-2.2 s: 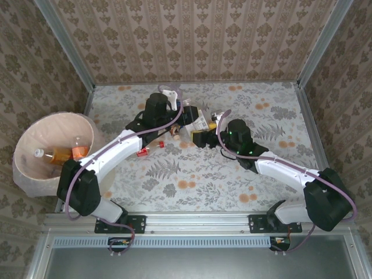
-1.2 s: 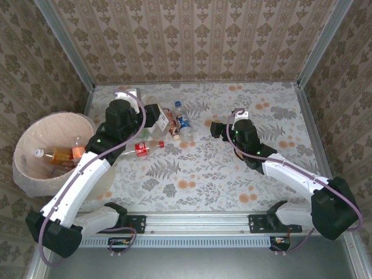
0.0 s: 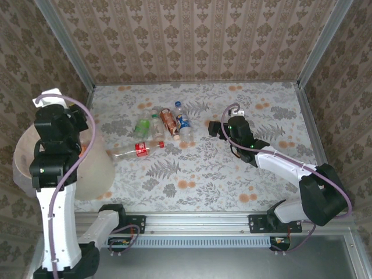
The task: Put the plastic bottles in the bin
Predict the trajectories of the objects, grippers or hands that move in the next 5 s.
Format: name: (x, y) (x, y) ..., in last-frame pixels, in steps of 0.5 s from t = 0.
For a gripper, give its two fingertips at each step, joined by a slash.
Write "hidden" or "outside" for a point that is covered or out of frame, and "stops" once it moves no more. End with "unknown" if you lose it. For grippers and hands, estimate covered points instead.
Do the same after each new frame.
clear bottle with white label: (73, 119) (69, 133) (73, 139) (77, 145) hidden hidden hidden hidden hidden (78, 144) (78, 144)
blue-capped Pepsi bottle: (183, 121) (183, 121) (183, 121) (183, 121) (183, 121) (183, 121) (183, 121) (185, 120) (193, 116) (192, 113) (186, 115)
robot's left gripper: (55, 111)/(72, 105) (49, 124)/(64, 115) (56, 123)/(73, 108) (70, 113)/(90, 101) (107, 103)/(129, 99) (120, 105)/(142, 102) (120, 110)/(142, 107) (120, 111)/(141, 107) (134, 111)/(153, 109) (158, 109)/(174, 107) (176, 114)/(191, 111)
robot's right gripper: (214, 123)/(233, 124) (215, 122)/(234, 124) (215, 123)/(235, 125) (211, 127)/(230, 128) (207, 128)/(225, 129) (188, 131)/(206, 130) (181, 132)/(195, 131) (184, 134)/(196, 132) (194, 132)/(205, 131) (191, 129)/(202, 127) (183, 135)/(191, 132)

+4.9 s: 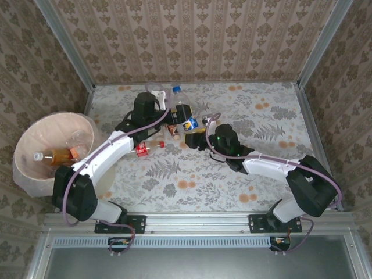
blue-capped Pepsi bottle: (187, 115) (180, 117) (167, 118) (134, 117) (88, 112) (60, 109) hidden (68, 153) (68, 153) hidden (67, 153)
robot's left gripper: (176, 113)/(191, 110) (182, 113)/(191, 111) (166, 110)/(177, 109) (126, 109)/(140, 108) (83, 105)/(101, 102) (47, 107)/(66, 102) (32, 128)/(48, 121) (43, 140)/(66, 130) (54, 126)/(78, 117) (104, 101)/(130, 99) (125, 105)/(147, 105)
robot's right gripper: (185, 134)/(194, 131) (181, 137)/(189, 134) (181, 137)/(195, 129) (193, 132)/(212, 128) (198, 131)/(218, 130) (198, 131)/(218, 130) (197, 127)/(217, 126) (197, 126)/(217, 126) (197, 126)/(217, 126) (200, 128)/(220, 128) (211, 130)/(230, 131)

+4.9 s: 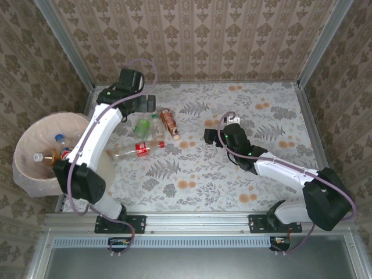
bottle with green label: (142, 125) (142, 125) (141, 125) (138, 124) (128, 109) (110, 97) hidden hidden hidden hidden hidden
brown coffee bottle: (170, 123) (170, 123) (172, 123) (183, 122) (199, 125) (211, 133) (215, 137) (216, 138) stops
clear bottle with green cap: (157, 126) (157, 126) (159, 126) (162, 126) stops
robot's left gripper: (126, 103)/(149, 104) (131, 117)/(147, 117) (134, 126)/(148, 126) (135, 127)/(145, 127) (125, 100)/(136, 100) (102, 101)/(116, 100) (66, 104)/(82, 102) (24, 132)/(41, 125) (17, 156)/(39, 144) (24, 153)/(47, 140) (39, 147)/(60, 135)
robot's right gripper: (209, 130)/(229, 131) (214, 129)/(234, 131) (214, 129)/(234, 131) (215, 129)/(234, 131) (213, 129)/(232, 131) (206, 126)/(225, 131) (213, 129)/(230, 138) (216, 130)/(232, 139) (215, 130)/(232, 138) (213, 132)/(229, 138) (214, 133)/(226, 137)

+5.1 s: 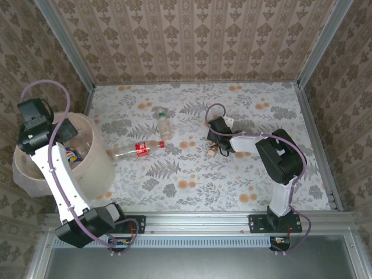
brown coffee bottle: (217, 139) (216, 138) (210, 132) (206, 121) (201, 112) (197, 111) (182, 109) (152, 98) (96, 95) (45, 122) hidden
robot's left gripper: (43, 143)/(66, 131) (71, 118)/(96, 108) (130, 103)/(149, 100) (175, 117)/(187, 120) (196, 123)/(202, 128) (200, 127)/(202, 129) (190, 124)/(194, 127) (160, 112)/(168, 114) (102, 105)/(113, 104) (46, 143)/(61, 135) (54, 143)/(79, 130)
robot's right gripper: (214, 133)/(225, 136) (212, 133)/(223, 135) (202, 127)/(211, 127) (200, 114)/(207, 115) (195, 105)/(200, 107) (192, 104)/(196, 106) (195, 103)/(204, 106) (220, 109)/(235, 117) (219, 112)/(236, 120) (214, 109)/(231, 115) (214, 110)/(231, 116)

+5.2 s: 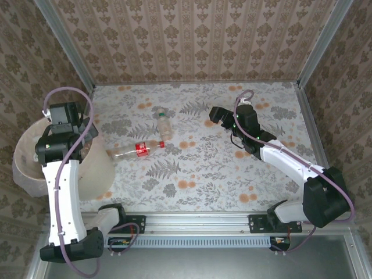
clear cola bottle with red label: (136, 151) (136, 151) (136, 151) (136, 151) (136, 151) (140, 144) (144, 138) (116, 113) (61, 127) (64, 139) (69, 142)
robot's left gripper: (58, 141)/(84, 128) (98, 121)/(125, 115) (133, 126)/(153, 115) (128, 156)/(137, 137) (123, 160)/(128, 142) (127, 155)/(131, 144) (134, 135)/(142, 128) (104, 100)/(117, 95) (36, 111)/(51, 101) (31, 139)/(48, 123) (36, 138)/(55, 120)
robot's right gripper: (214, 110)/(231, 116) (214, 110)/(231, 117) (218, 115)/(235, 122) (224, 120)/(242, 126) (224, 120)/(242, 126) (226, 120)/(245, 125) (227, 120)/(245, 126) (225, 122)/(243, 127) (223, 121)/(241, 127) (220, 117)/(238, 123) (218, 116)/(236, 122)

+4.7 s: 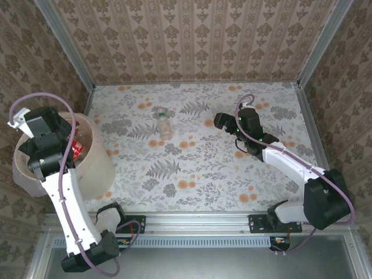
clear cola bottle with red label: (65, 144) (72, 142) (77, 142) (80, 144) (79, 143) (79, 144) (80, 145) (80, 146) stops
robot's left gripper: (31, 143)/(52, 122) (48, 133)/(63, 120) (65, 126)/(78, 121) (68, 133)/(85, 126) (63, 126)/(79, 118) (65, 128)/(75, 122) (60, 132)/(74, 123) (71, 122)/(92, 110) (122, 100)/(144, 94) (151, 117)/(171, 113) (162, 128)/(177, 126)
robot's right gripper: (219, 117)/(237, 122) (218, 116)/(236, 122) (217, 115)/(235, 121) (217, 115)/(234, 121) (216, 115)/(234, 121) (216, 113)/(233, 120) (215, 114)/(232, 121) (215, 115)/(232, 121) (217, 117)/(234, 124) (222, 124)/(240, 130) (225, 127)/(244, 131)

